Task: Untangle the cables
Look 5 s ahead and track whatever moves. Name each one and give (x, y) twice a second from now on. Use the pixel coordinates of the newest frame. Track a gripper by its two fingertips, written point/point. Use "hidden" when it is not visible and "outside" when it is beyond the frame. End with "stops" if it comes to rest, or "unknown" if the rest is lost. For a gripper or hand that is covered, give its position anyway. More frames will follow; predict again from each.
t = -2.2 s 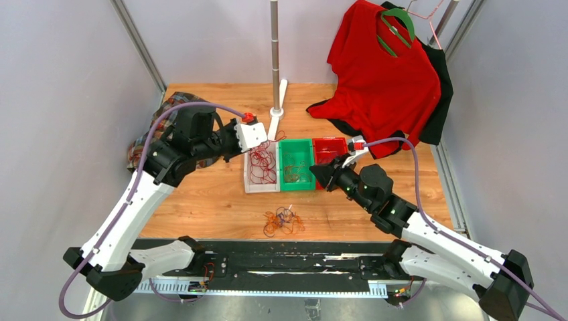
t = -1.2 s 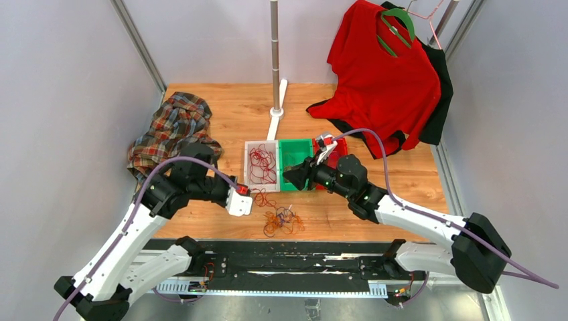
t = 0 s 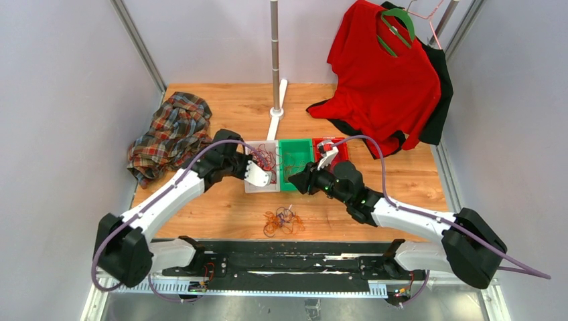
long orange cable: (281, 223) (281, 223) (281, 223) (281, 223) (281, 223) (281, 223) (281, 223) (281, 224) (279, 219) (278, 211) hidden
dark purple cable: (282, 219) (282, 219) (282, 219) (282, 219) (282, 219) (282, 219) (282, 219) (282, 219) (284, 215) (289, 209) hidden
robot's left gripper: (243, 159)/(243, 159) (241, 153)/(241, 153) (245, 161)/(245, 161) (257, 159)/(256, 161) (260, 129)/(260, 155) (264, 169)/(264, 194) (270, 205)/(269, 224) (275, 215)/(275, 215) (272, 207)/(272, 207) (272, 189)/(272, 189) (265, 192)/(263, 205)
robot's right gripper: (289, 177)/(296, 174) (296, 177)/(303, 174) (298, 176)/(305, 174) (304, 174)/(313, 171) (309, 175)/(325, 170) (292, 204)/(305, 195) (287, 215)/(293, 211) (290, 212)/(297, 210) (288, 206)/(300, 201) (284, 194)/(295, 182) (285, 206)/(296, 196)

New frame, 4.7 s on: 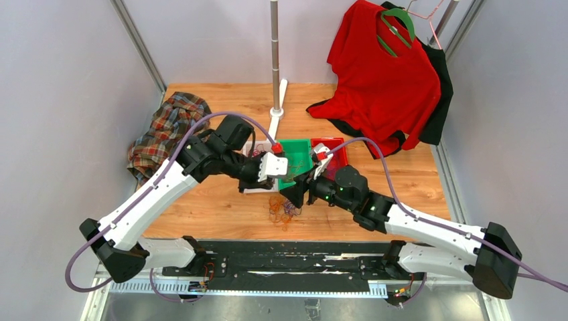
long orange cable: (279, 210) hidden hidden hidden hidden (267, 217) (269, 215) (265, 212) (275, 205) (284, 196) (288, 173)
coiled orange cable: (280, 212) hidden hidden hidden hidden (267, 224) (271, 221) (265, 215) (275, 208) (281, 208) (286, 189)
dark purple cable: (290, 208) hidden hidden hidden hidden (272, 212) (281, 213) (278, 212) (284, 206) (288, 203) (284, 201)
robot's left gripper: (272, 188)/(272, 188) (260, 185)/(260, 199) (258, 180)/(257, 195) (257, 179)/(257, 195) (255, 187)/(253, 203) (267, 192)/(266, 210) (272, 190)/(271, 195) (270, 192)/(270, 192) (276, 177)/(276, 177) (283, 170)/(283, 170) (281, 144)/(281, 144)
robot's right gripper: (281, 190)/(293, 179) (281, 215)/(291, 206) (276, 221)/(284, 213) (275, 221)/(279, 216) (273, 209)/(273, 209) (271, 198)/(271, 198) (270, 198)/(270, 197) (277, 196)/(282, 188) (294, 191)/(309, 179) (268, 186)/(277, 173) (272, 193)/(276, 189)

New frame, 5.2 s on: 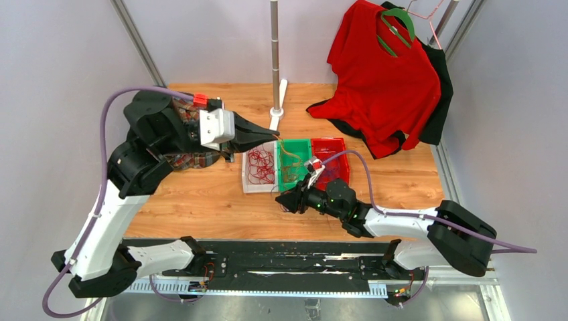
long orange cable: (289, 163) (276, 126) (258, 98) (221, 89) (207, 93) (216, 98) (219, 98) (211, 99) (198, 101) (217, 95) (235, 88)
coiled orange cable: (289, 178) (290, 178) (291, 176) (266, 173) (268, 181) (246, 186) (246, 187) (248, 186) (239, 191) hidden hidden
dark purple cable: (282, 200) (288, 200) (293, 201) (295, 202) (295, 199) (270, 207) (263, 211) (266, 211) (270, 212) (272, 209) (273, 207)
robot's left gripper: (280, 136)/(280, 136) (265, 82)/(265, 82) (227, 22)/(227, 22) outside outside outside outside outside outside outside outside
robot's right gripper: (276, 197)/(280, 194) (280, 206)/(286, 202) (286, 210)/(290, 208) (297, 214)/(297, 214) (303, 215)/(308, 214) (284, 204)/(297, 193) (249, 193)/(258, 181) (260, 200)/(260, 200) (280, 216)/(282, 214) (265, 193)/(277, 177) (232, 178)/(243, 163)

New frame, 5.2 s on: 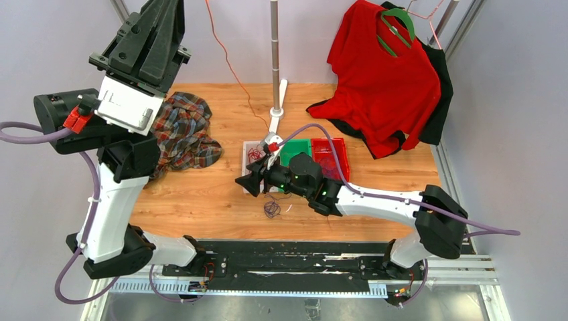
long orange cable: (240, 84) (240, 75) (229, 99) (241, 85) (239, 90) (231, 100) (235, 100) (257, 130) (305, 177) (299, 176) (294, 176)
coiled orange cable: hidden hidden (233, 203) hidden (271, 193) (245, 198) (262, 188) (283, 188) (313, 182) (306, 184) (299, 187)
robot's left gripper: outside outside outside outside (220, 8)/(220, 8) (220, 8)/(220, 8) (218, 8)/(218, 8) (237, 59)/(237, 59) (272, 144)/(277, 174) (289, 146)/(288, 167) (281, 156)/(281, 156)
robot's right gripper: (236, 179)/(245, 167) (248, 185)/(256, 172) (263, 172)/(270, 155) (252, 170)/(253, 168) (265, 170)/(275, 155) (255, 182)/(264, 163) (254, 160)/(256, 156) (275, 149)/(275, 148) (288, 150)/(288, 150) (285, 158)/(285, 157) (285, 160)/(285, 159)

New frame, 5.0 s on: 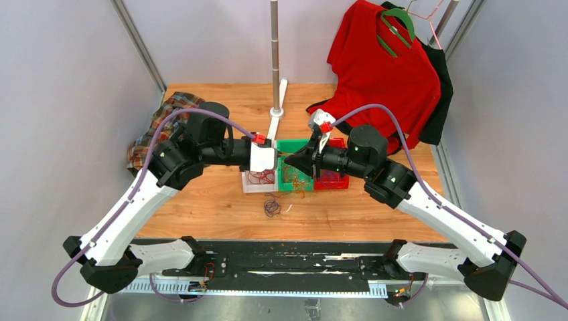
long orange cable: (294, 176) (290, 174) (283, 166) (283, 152) (263, 104) (280, 107) (299, 130) (299, 146) (296, 162) (295, 163) (298, 158)
coiled orange cable: (299, 187) (293, 189) (283, 184) (280, 193) (290, 218) stops
robot's left gripper: (281, 155)/(281, 155) (281, 147)/(281, 147) (283, 137)/(283, 137) (279, 126)/(279, 126) (262, 72)/(262, 72) (277, 71)/(277, 71) (308, 93)/(308, 93) (309, 116)/(309, 116) (301, 135)/(301, 135) (306, 134)/(306, 134) (316, 103)/(316, 103)
robot's right gripper: (285, 160)/(285, 159) (282, 158)/(282, 157) (275, 166)/(275, 165) (269, 178)/(270, 177) (275, 204)/(276, 203) (284, 194)/(287, 190) (321, 175)/(328, 173) (331, 174)/(338, 173) stops

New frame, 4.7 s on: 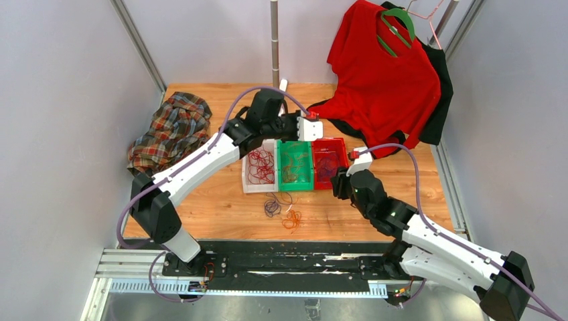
coiled orange cable: (291, 220) (291, 220) (291, 220) (291, 220) (291, 220) (291, 220) (291, 220) (291, 220) (294, 205) (298, 184) (300, 169)
robot's left gripper: (309, 127)/(309, 127) (317, 96)/(317, 96) (314, 111)/(314, 111) (308, 138)/(308, 138) (311, 156)/(311, 157) (299, 133)/(301, 158) (252, 106)/(267, 133) (241, 124)/(257, 148) (240, 125)/(256, 150) (241, 127)/(256, 152) (240, 130)/(255, 155)
robot's right gripper: (332, 177)/(340, 176) (332, 176)/(339, 174) (332, 175)/(339, 174) (332, 175)/(340, 174) (335, 173)/(342, 172) (330, 172)/(342, 170) (310, 186)/(327, 180) (291, 217)/(303, 210) (294, 211)/(294, 211) (303, 177)/(303, 177) (303, 153)/(307, 152)

